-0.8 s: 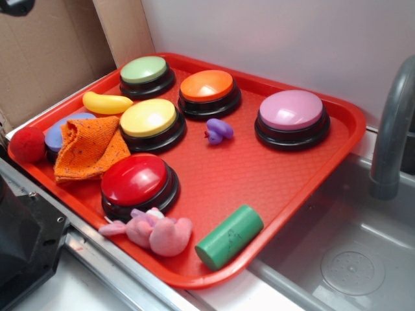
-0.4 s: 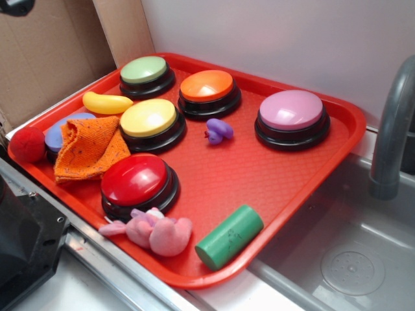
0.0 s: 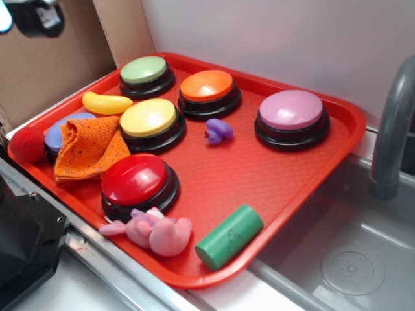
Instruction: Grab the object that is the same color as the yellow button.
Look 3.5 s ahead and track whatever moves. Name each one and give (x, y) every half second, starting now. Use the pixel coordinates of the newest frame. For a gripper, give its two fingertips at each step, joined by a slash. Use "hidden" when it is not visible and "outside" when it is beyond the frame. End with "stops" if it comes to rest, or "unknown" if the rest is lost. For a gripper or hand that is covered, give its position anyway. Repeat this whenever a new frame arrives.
yellow toy banana: (106, 104) (106, 104) (106, 104) (106, 104) (103, 105) (99, 107) (92, 109) (84, 83)
robot's right gripper: (6, 33)/(48, 35) (33, 68)/(86, 59) (46, 93)/(91, 75) (56, 104)/(98, 88) (67, 113)/(105, 94) (71, 122)/(105, 102) (75, 118)/(98, 106) (64, 90)/(90, 82)

